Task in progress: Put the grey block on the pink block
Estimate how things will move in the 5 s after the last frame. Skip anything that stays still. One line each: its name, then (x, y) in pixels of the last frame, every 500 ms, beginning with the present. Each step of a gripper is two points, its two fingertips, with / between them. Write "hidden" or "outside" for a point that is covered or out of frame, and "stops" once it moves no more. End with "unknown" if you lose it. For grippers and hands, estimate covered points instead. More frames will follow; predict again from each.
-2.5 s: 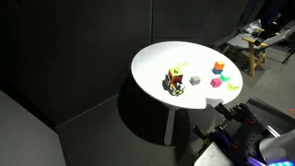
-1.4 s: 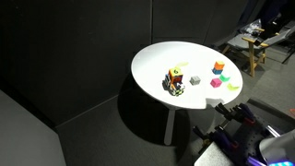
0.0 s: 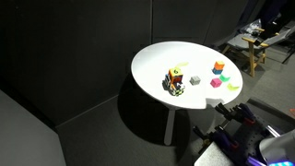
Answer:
gripper: (268, 37)/(256, 46) (268, 37)/(256, 46) (268, 37)/(256, 46) (268, 37)/(256, 46) (268, 37)/(256, 46) (268, 37)/(256, 46) (268, 37)/(256, 46) (268, 37)/(256, 45) (269, 38)/(257, 46) (272, 41)/(260, 49) (278, 46)/(267, 54)

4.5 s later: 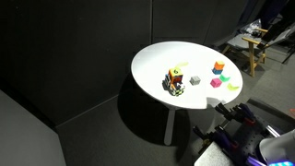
gripper: (272, 41)/(260, 49) (278, 46)/(266, 53) (283, 46)/(271, 53) (282, 45)/(271, 52) (278, 43)/(269, 49) (266, 40)/(257, 46) (252, 42)/(243, 48) (244, 47)/(235, 52) (239, 51)/(231, 56) (235, 53)/(227, 58) (234, 54)/(226, 58)

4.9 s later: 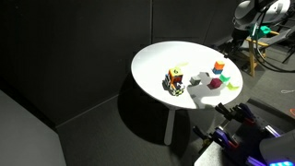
gripper: (234, 54)/(226, 58) (234, 54)/(226, 58) (232, 58)/(224, 62) (224, 60)/(217, 65) (216, 63)/(209, 68) (210, 65)/(202, 70) (205, 68)/(197, 72) (202, 70)/(193, 73) (200, 73)/(192, 76) (200, 76)/(192, 79) (198, 77)/(193, 79)

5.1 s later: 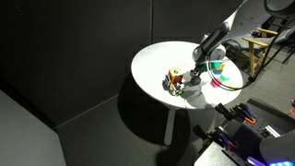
grey block: (195, 81) (198, 78) (203, 76) (210, 73) (216, 72) (220, 72) (221, 74) (220, 76) stops
gripper: (198, 77)/(193, 79) (200, 76)/(195, 78) (205, 71)/(200, 74) (214, 68)/(209, 71) (220, 68)/(214, 70) (223, 69)/(217, 71) (222, 70)/(217, 73) (221, 72)/(216, 75) (221, 73)/(216, 76) (224, 71)/(215, 76) (223, 70)/(215, 75)

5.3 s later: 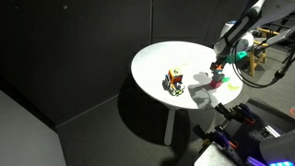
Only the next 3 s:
gripper: (222, 69)/(213, 73) (215, 69)/(205, 74) (209, 72)/(200, 77) (210, 68)/(201, 73) (218, 66)/(208, 72) (228, 64)/(217, 70) (232, 57)/(221, 64)

